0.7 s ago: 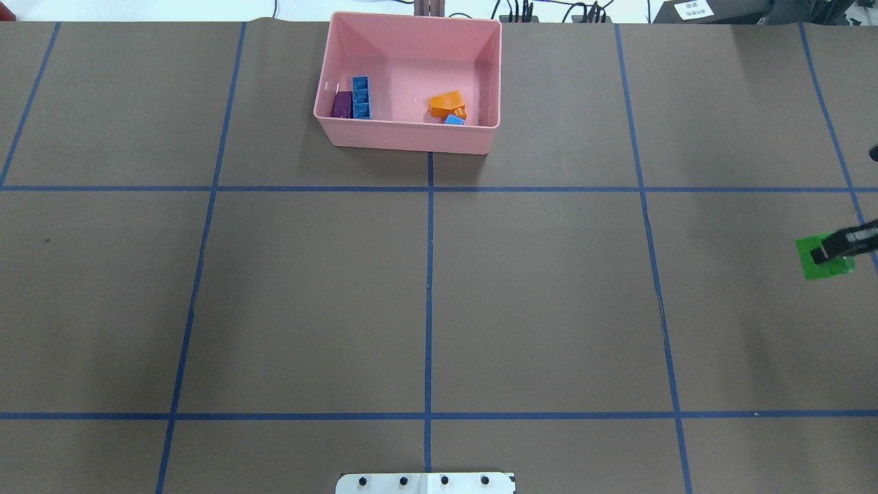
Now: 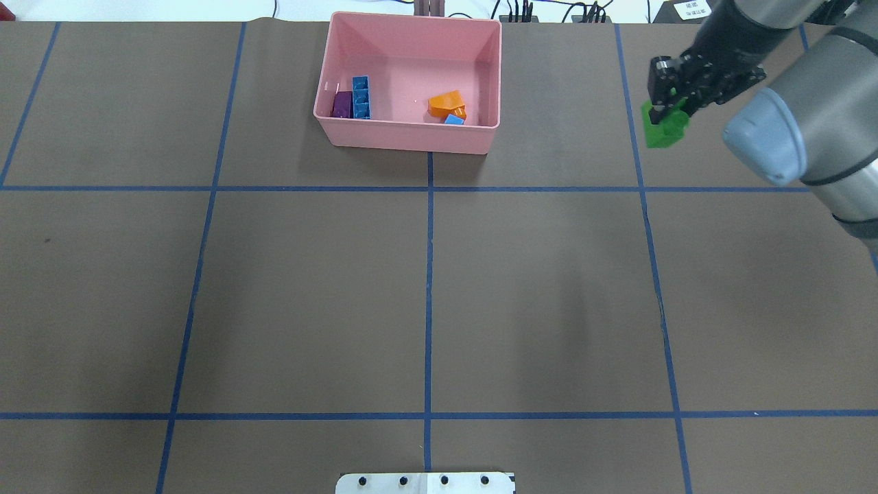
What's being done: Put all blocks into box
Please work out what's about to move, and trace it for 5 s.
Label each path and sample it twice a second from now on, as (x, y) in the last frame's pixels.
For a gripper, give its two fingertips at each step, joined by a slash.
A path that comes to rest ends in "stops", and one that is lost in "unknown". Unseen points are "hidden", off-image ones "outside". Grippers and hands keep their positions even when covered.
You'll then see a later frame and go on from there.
green block: (664, 123) (567, 78) (498, 45) hidden hidden hidden hidden (407, 106) stops
robot's right gripper: (652, 120)/(675, 120) (516, 49)/(540, 51) (454, 34)/(475, 36) (413, 57)/(432, 59) (388, 68)/(413, 71) (365, 59)/(416, 67) (374, 41)/(427, 49) (469, 14)/(526, 24) (671, 51)/(727, 56) (846, 89)/outside outside

